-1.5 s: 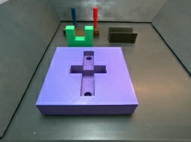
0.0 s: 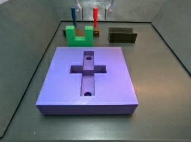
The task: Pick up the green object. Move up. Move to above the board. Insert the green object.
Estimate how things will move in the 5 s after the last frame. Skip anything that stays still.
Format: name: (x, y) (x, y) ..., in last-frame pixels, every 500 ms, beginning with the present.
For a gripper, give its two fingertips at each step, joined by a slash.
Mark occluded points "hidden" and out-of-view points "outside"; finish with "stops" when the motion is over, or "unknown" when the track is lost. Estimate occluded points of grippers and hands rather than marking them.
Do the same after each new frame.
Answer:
green U-shaped block: (80, 37) (80, 37) (80, 37) (80, 37) (80, 37) (79, 37) (78, 36) (78, 35) (77, 22) hidden hidden
gripper: (105, 19)/(83, 19) (103, 26)/(81, 26) (101, 32)/(80, 32) (99, 37)/(79, 36) (93, 37)/(84, 37) (93, 37)/(84, 37) (92, 36)/(83, 36) (92, 34)/(83, 34) (91, 7)/(81, 7) outside outside

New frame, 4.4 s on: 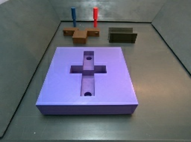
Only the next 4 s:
green U-shaped block: hidden hidden hidden (95, 17) (93, 39) (88, 52) (88, 53) (87, 53) (86, 58)
gripper: outside outside outside (118, 1)/(99, 1) (118, 37)/(102, 37) (110, 48)/(94, 49) (110, 50)/(95, 51) (109, 50)/(94, 51) (107, 55)/(93, 56)

